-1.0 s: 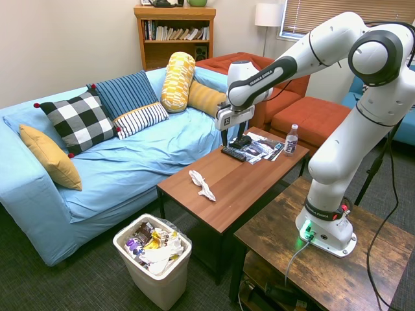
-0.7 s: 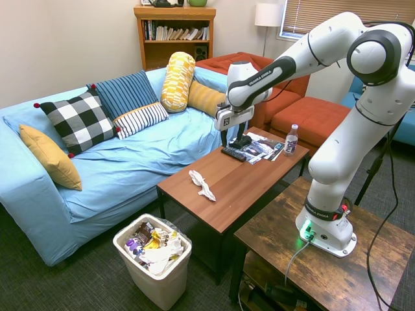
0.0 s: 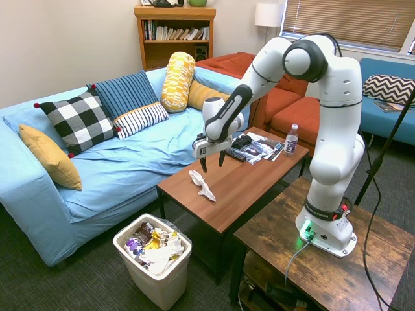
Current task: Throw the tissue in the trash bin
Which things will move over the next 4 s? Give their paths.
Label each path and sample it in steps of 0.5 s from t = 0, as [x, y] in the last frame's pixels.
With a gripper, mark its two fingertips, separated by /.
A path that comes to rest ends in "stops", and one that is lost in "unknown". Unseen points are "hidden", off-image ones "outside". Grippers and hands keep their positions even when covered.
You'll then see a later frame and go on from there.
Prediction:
white crumpled tissue: [202, 185] [202, 185] [202, 185] [203, 186] [199, 187] [189, 192] [178, 213] [166, 233] [160, 246]
robot gripper: [206, 173]/[220, 167] [198, 186]/[212, 180] [196, 190]/[209, 185] [199, 189]/[206, 185] [196, 186]/[199, 184] [183, 190]/[186, 188] [168, 211]/[174, 207] [153, 231]/[161, 226] [145, 244]/[154, 238]

